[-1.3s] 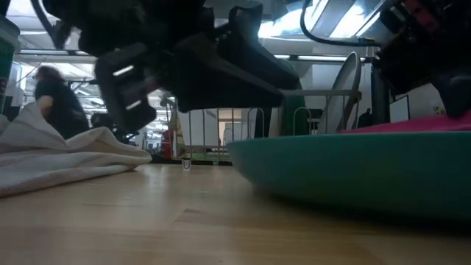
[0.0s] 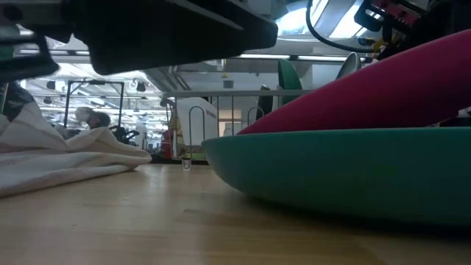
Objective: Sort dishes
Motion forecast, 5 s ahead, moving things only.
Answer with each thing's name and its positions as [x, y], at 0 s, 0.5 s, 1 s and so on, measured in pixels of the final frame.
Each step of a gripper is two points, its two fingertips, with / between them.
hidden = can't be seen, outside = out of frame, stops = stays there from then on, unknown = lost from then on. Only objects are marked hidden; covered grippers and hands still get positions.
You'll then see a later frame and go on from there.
pink plate: [379, 105] [376, 104] [374, 103] [369, 99] [355, 79] [341, 59] [312, 52] [280, 48] [247, 44] [241, 72] [245, 97]
large teal plate: [415, 173] [407, 173] [400, 172] [394, 172] stops
robot's left gripper: [271, 43]/[244, 50] outside [368, 57]/[367, 55] [353, 119]/[351, 130] [345, 130]/[344, 132] [328, 35]/[328, 35] outside outside outside [242, 34]/[242, 34] [249, 57]/[249, 57]
robot's right gripper: [440, 86]/[440, 86] [440, 86]/[440, 86] [433, 86]/[433, 86] [418, 79]/[418, 79] [422, 82]/[422, 82] [418, 83]/[419, 85] [459, 32]/[460, 36] [386, 6]/[386, 8] [374, 45]/[373, 47] [372, 54]/[372, 55] [372, 55]/[372, 56]

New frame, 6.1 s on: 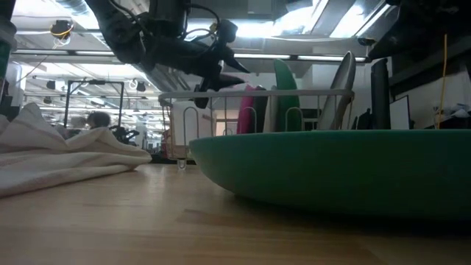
large teal plate: [394, 172] [394, 172] [394, 172] [394, 172] [394, 172] [394, 172] [394, 172] [394, 172] [380, 171] [347, 169] [314, 167]
robot's left gripper: [245, 82]/[248, 75] [246, 57]/[252, 45] outside [247, 56]/[231, 52] [245, 66]/[231, 65] [247, 70]/[236, 69] [248, 77]/[240, 75] [251, 81]/[244, 79] [244, 92]/[236, 92] [245, 90]/[238, 90] [265, 49]/[260, 44]
robot's right gripper: [372, 56]/[372, 57] [384, 57]/[383, 58] [384, 88]/[383, 89] [373, 105]/[373, 106] [388, 116]/[388, 117] [437, 82]/[433, 84] [420, 58]/[398, 71] [465, 124]/[399, 119] [468, 178]/[401, 158] [439, 184]/[417, 176] [408, 114]/[405, 113]

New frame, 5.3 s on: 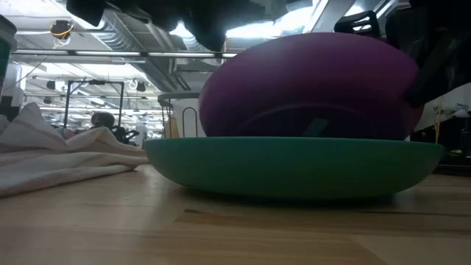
purple plate: [311, 103] [311, 102] [304, 98] [293, 95] [290, 79] [289, 53] [270, 27] [249, 17] [243, 43] [247, 46] [251, 57]
robot's left gripper: [263, 19]/[250, 2] [230, 63]/[208, 51] [231, 115]/[209, 117] [233, 96]/[231, 96] [254, 47]/[253, 47] outside outside outside [232, 9]/[232, 9] [235, 5]/[235, 5] [240, 14]/[240, 14]
robot's right gripper: [406, 102]/[402, 101] [405, 100]/[401, 100] [394, 91]/[388, 91] [356, 84]/[340, 82] outside/[315, 5] outside outside [390, 17]/[382, 20] [389, 29]/[381, 32] stops

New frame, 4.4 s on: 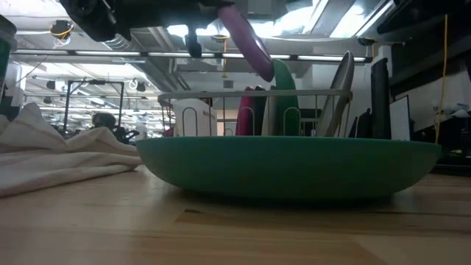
purple plate: [246, 43] [250, 54] [254, 66] [261, 91] [263, 108] [263, 109] [266, 111] [261, 118] [262, 123] [265, 126] [266, 127]
robot's left gripper: [234, 5]/[234, 5] [239, 11]/[239, 11] [244, 26]/[244, 26] [258, 48]/[258, 48] [261, 67]/[261, 67] [261, 70]/[261, 70] [270, 71]/[270, 71] [265, 81]/[266, 80] [263, 82]/[269, 75] [258, 81]/[264, 75] [251, 52]/[256, 45]
robot's right gripper: [388, 27]/[381, 31] [387, 26]/[380, 29] [387, 25]/[380, 29] [387, 25]/[380, 29] [386, 22]/[379, 27] [386, 22]/[379, 27] [384, 30]/[377, 33] [382, 42]/[375, 43] [383, 44]/[375, 45] [384, 44]/[376, 46] [395, 44]/[384, 48]

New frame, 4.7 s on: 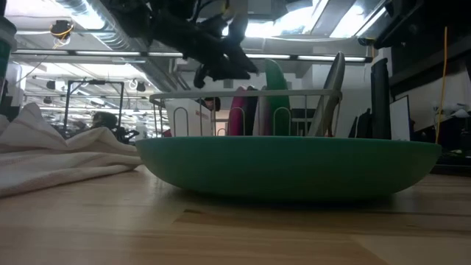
large teal plate: [288, 166] [288, 166] [288, 166] [282, 152] [276, 139] [273, 100] [276, 23] [275, 18] [289, 64] [293, 92] [291, 102]
robot's left gripper: [252, 78]/[257, 73] [254, 32]/[255, 24] [192, 21]/[174, 11] [160, 129]/[132, 131] [181, 179]/[163, 191] [223, 114]/[222, 114] outside outside [277, 7]/[277, 7] [291, 38]/[291, 38] [290, 49]/[291, 47]
robot's right gripper: [385, 44]/[377, 46] [395, 44]/[385, 48] [403, 48]/[391, 55] [411, 97]/[398, 101] [409, 113]/[396, 116] [401, 68]/[388, 75] [391, 22]/[383, 29] [389, 5]/[382, 11] [386, 9]/[380, 14] stops

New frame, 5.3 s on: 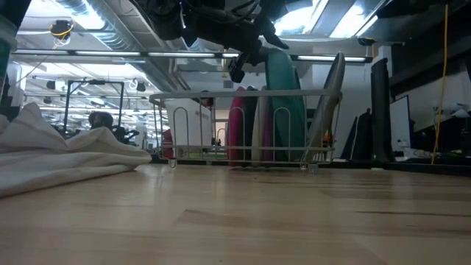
robot's left gripper: [284, 53]/[288, 47] [284, 51]/[288, 43] [283, 26]/[288, 19] outside [185, 13]/[187, 7] [166, 55]/[167, 50] [160, 74]/[160, 70] [156, 85]/[156, 82] [133, 139]/[133, 139] [122, 147]/[121, 148] [133, 81]/[133, 78]
robot's right gripper: [387, 11]/[381, 15] [386, 9]/[380, 13] [387, 5]/[382, 11] outside/[390, 0] [396, 19]/[391, 29] [390, 61]/[387, 70] [387, 81]/[385, 89] [388, 80]/[385, 88] [396, 78]/[390, 87] [397, 71]/[390, 81] [383, 61]/[380, 72]

